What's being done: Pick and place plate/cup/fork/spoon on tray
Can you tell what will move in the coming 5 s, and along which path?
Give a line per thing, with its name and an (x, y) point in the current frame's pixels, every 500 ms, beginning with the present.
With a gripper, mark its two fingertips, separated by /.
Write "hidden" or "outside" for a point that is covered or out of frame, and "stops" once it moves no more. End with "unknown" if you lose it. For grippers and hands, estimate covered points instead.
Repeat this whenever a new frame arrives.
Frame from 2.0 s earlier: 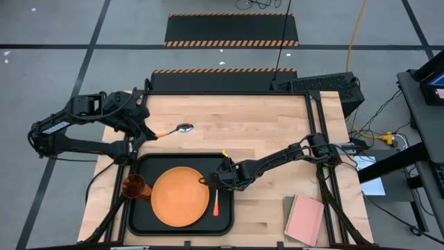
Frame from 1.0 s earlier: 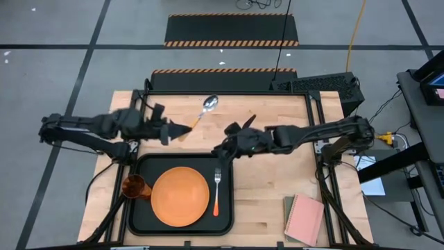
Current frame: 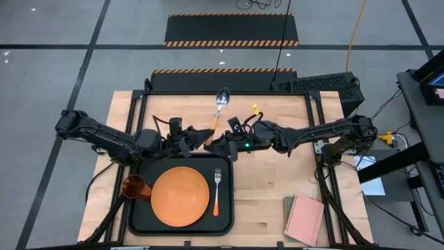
spoon with yellow-orange handle: (217, 116) (217, 114) (217, 115) (218, 134) (240, 167) (234, 184) (228, 188) (224, 191) stops
robot's left gripper: (214, 130)/(214, 131) (214, 130)/(214, 130) (214, 131)/(214, 133) (200, 129)/(201, 132) (184, 131)/(185, 134) (184, 137)/(185, 140) (184, 141)/(185, 145) (183, 142)/(184, 146) stops
robot's right gripper: (203, 145)/(204, 143) (203, 138)/(203, 137) (205, 139)/(205, 138) (213, 161)/(213, 161) (231, 190)/(232, 190) (225, 215)/(226, 215) (218, 210)/(219, 211) (220, 209)/(221, 209) (214, 216)/(215, 216) stops

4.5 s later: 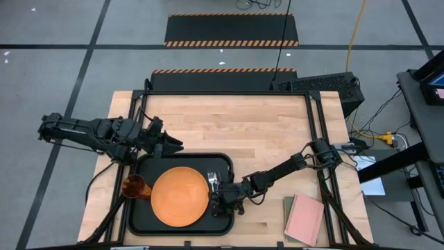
robot's right gripper: (212, 214)/(213, 215) (213, 213)/(214, 214) (219, 211)/(219, 212) (221, 211)/(223, 211) (221, 210)/(225, 211) (224, 208)/(231, 209) (211, 196)/(217, 197) (211, 193)/(214, 194) (208, 173)/(211, 173) (205, 174)/(207, 174) (207, 171)/(210, 171)

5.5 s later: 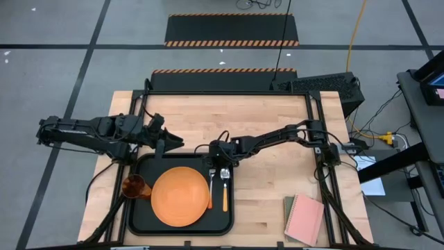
robot's left gripper: (183, 140)/(184, 144) (183, 140)/(184, 144) (183, 139)/(184, 144) (179, 132)/(180, 135) (177, 133)/(177, 134) (167, 135)/(167, 135) (162, 138)/(162, 138) (165, 143)/(165, 143) (170, 147)/(170, 147) (173, 150)/(173, 150) (177, 154)/(177, 154)
robot's right gripper: (209, 168)/(211, 168) (208, 166)/(210, 166) (205, 163)/(207, 161) (223, 159)/(223, 159) (247, 154)/(247, 154) (253, 150)/(253, 150) (254, 145)/(254, 145) (254, 145)/(254, 145) (258, 155)/(258, 155) (265, 160)/(265, 160) (265, 160)/(265, 160)

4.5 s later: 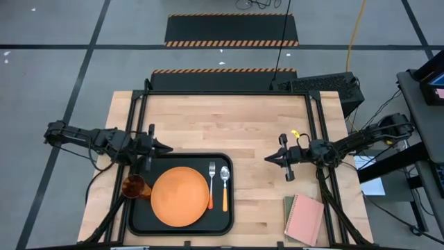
robot's left gripper: (173, 150)/(173, 150) (177, 154)/(177, 154) (178, 154)/(178, 154) (179, 150)/(179, 150) (180, 146)/(180, 146) stops
robot's right gripper: (265, 160)/(265, 160) (265, 160)/(265, 160) (265, 160)/(265, 160) (265, 161)/(265, 161) (265, 161)/(265, 161) (268, 158)/(268, 158) (272, 151)/(272, 151) (274, 155)/(274, 155) (280, 153)/(280, 153) (279, 154)/(279, 154) (278, 150)/(278, 150)

